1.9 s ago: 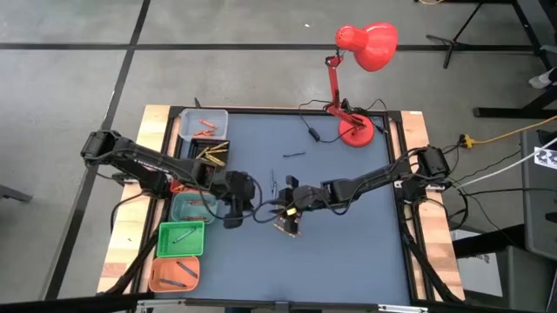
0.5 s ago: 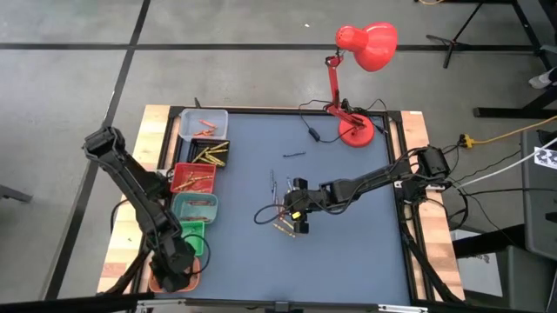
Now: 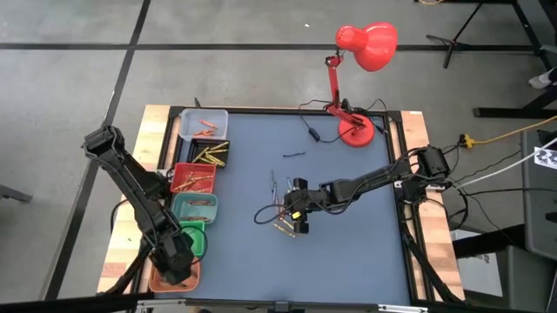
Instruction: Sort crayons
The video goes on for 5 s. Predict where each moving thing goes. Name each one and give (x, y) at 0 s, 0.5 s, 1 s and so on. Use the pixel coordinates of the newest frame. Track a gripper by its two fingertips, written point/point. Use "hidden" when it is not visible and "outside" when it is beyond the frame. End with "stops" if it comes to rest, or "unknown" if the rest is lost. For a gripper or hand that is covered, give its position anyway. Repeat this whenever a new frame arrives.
reddish-brown crayon: hidden hidden (285, 206) (285, 206) (285, 206) (280, 207) (271, 208) (263, 209) (248, 208) stops
robot's left gripper: (161, 275)/(161, 275) (161, 269)/(165, 272) (179, 260)/(183, 264) (179, 260)/(183, 264) (185, 258)/(189, 262) (204, 259)/(206, 264) (221, 241)/(222, 246) (232, 229)/(232, 235) (245, 215)/(246, 221) (257, 209)/(257, 215) (258, 211)/(258, 213)
robot's right gripper: (284, 213)/(285, 204) (284, 207)/(285, 199) (296, 203)/(299, 195) (299, 203)/(303, 196) (302, 206)/(306, 199) (304, 203)/(305, 202) (295, 204)/(295, 203) (265, 209)/(265, 208) (246, 208)/(246, 207) (242, 211)/(242, 210) (243, 211)/(242, 210)

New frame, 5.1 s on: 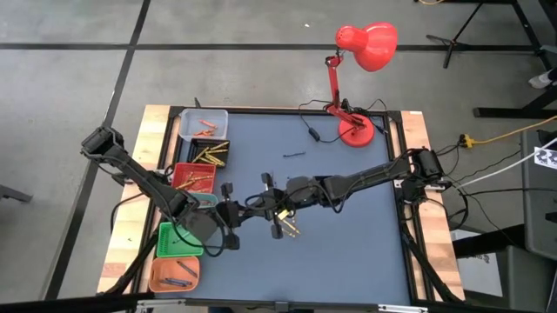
orange crayon: (290, 226) (290, 226) (290, 226) (290, 226) hidden hidden hidden hidden hidden (260, 228) (252, 229)
robot's left gripper: (258, 212)/(258, 212) (251, 219)/(251, 220) (216, 211)/(216, 211) (200, 210)/(200, 210) (200, 206)/(201, 212) (201, 207)/(202, 213) (208, 204)/(210, 210) (221, 207)/(222, 212) (229, 207)/(230, 213) (241, 220)/(240, 226) (243, 223)/(242, 230)
robot's right gripper: (243, 212)/(243, 210) (251, 217)/(250, 209) (275, 221)/(276, 212) (278, 229)/(280, 221) (280, 233)/(282, 224) (282, 231)/(284, 223) (283, 230)/(285, 222) (283, 226)/(284, 225) (279, 226)/(279, 225) (259, 228)/(259, 228) (249, 229)/(249, 228)

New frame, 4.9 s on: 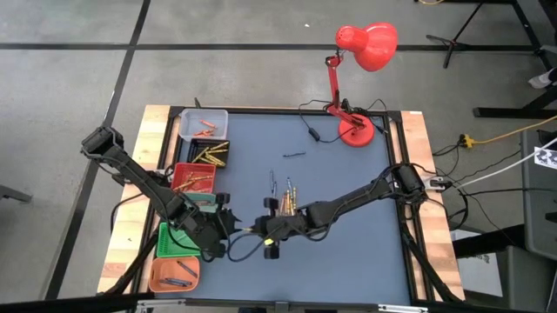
orange crayon: (253, 230) (247, 225) (246, 226) (246, 226) (240, 217) (227, 188) hidden hidden hidden hidden hidden
robot's left gripper: (243, 223)/(242, 230) (243, 224)/(242, 230) (243, 225)/(242, 229) (242, 226)/(242, 227) (236, 218)/(236, 219) (220, 183)/(220, 184) (195, 177)/(195, 178) (193, 178)/(194, 180) (197, 180)/(199, 183) stops
robot's right gripper: (251, 229)/(252, 228) (247, 225)/(247, 224) (245, 226)/(245, 224) (245, 228)/(245, 226) (250, 232)/(250, 223) (262, 231)/(263, 221) (263, 231)/(264, 221) (268, 230)/(269, 220) (286, 227)/(290, 218) (295, 228)/(300, 220) (296, 231)/(300, 222)

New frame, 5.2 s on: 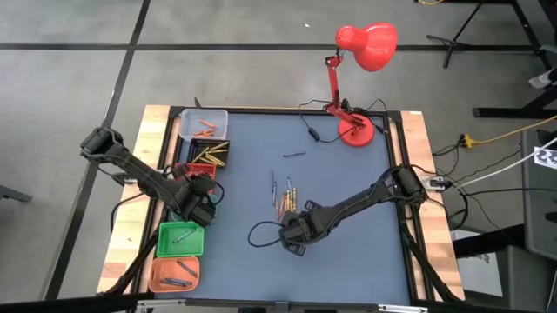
orange crayon: hidden hidden hidden hidden (262, 225) (256, 221) (253, 225) stops
robot's left gripper: (199, 182)/(202, 185) (211, 185)/(214, 188) (237, 199)/(238, 203) (241, 215)/(241, 220) (239, 223)/(239, 227) (241, 223)/(241, 227) (242, 220)/(242, 224) (242, 220)/(242, 225) (244, 221)/(244, 226) (239, 222)/(239, 227) (239, 224)/(239, 226)
robot's right gripper: (298, 232)/(302, 224) (299, 228)/(300, 227) (296, 227)/(296, 227) (285, 226)/(285, 225) (269, 226)/(269, 226) (258, 221)/(258, 220) (254, 225)/(254, 224) stops

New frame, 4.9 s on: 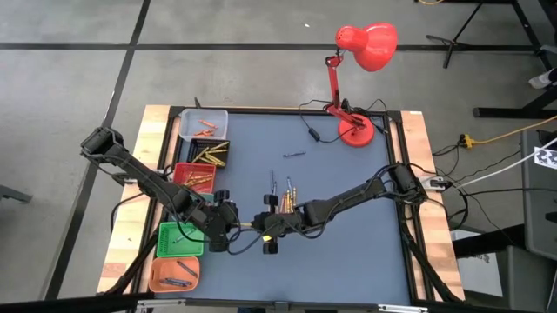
orange crayon: (250, 225) (247, 223) (240, 212) (229, 186) hidden hidden hidden hidden hidden hidden hidden
yellow-orange crayon: (290, 203) (290, 203) (290, 203) (290, 203) (290, 203) hidden hidden hidden hidden (291, 213) (291, 214)
robot's left gripper: (239, 223)/(239, 226) (239, 224)/(239, 225) (233, 216)/(233, 217) (218, 184)/(218, 185) (190, 185)/(190, 185) (186, 184)/(187, 185) (190, 186)/(194, 190) (192, 187)/(195, 191) (193, 187)/(196, 191) (201, 188)/(204, 191) (215, 189)/(217, 193)
robot's right gripper: (252, 224)/(252, 224) (252, 225)/(252, 223) (259, 227)/(260, 219) (272, 226)/(273, 218) (272, 221)/(273, 213) (290, 200)/(292, 193) (302, 191)/(306, 184) (292, 199)/(296, 192) (295, 199)/(299, 194) (292, 201)/(296, 195) (294, 199)/(296, 197)

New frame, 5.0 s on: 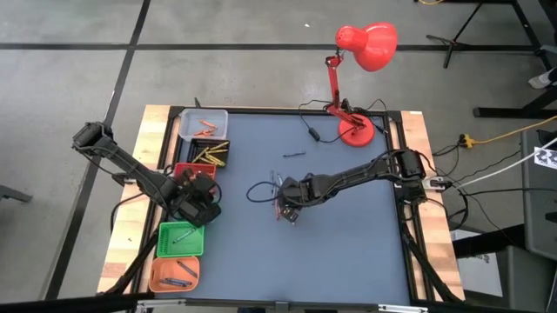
orange crayon: hidden hidden (260, 202) (255, 203) (247, 206) (244, 208) (243, 208) (238, 204) (214, 188) (206, 183) (203, 183)
red crayon: (277, 209) (276, 209) hidden hidden hidden hidden hidden hidden (265, 210) stops
robot's left gripper: (213, 189)/(216, 192) (234, 199)/(235, 204) (239, 205)/(239, 210) (240, 205)/(240, 210) (241, 205)/(241, 210) (241, 205)/(241, 210) (241, 207)/(241, 208) (237, 205)/(237, 205) (214, 188)/(215, 189) (193, 177)/(194, 178) (192, 178)/(192, 178)
robot's right gripper: (294, 199)/(296, 196) (294, 198)/(295, 197) (271, 201)/(271, 200) (252, 204)/(252, 203) (247, 211)/(247, 210) (244, 210)/(244, 209) (244, 210)/(244, 209) (253, 214)/(253, 206) (272, 214)/(273, 207) (273, 214)/(275, 207) (277, 208)/(278, 201)

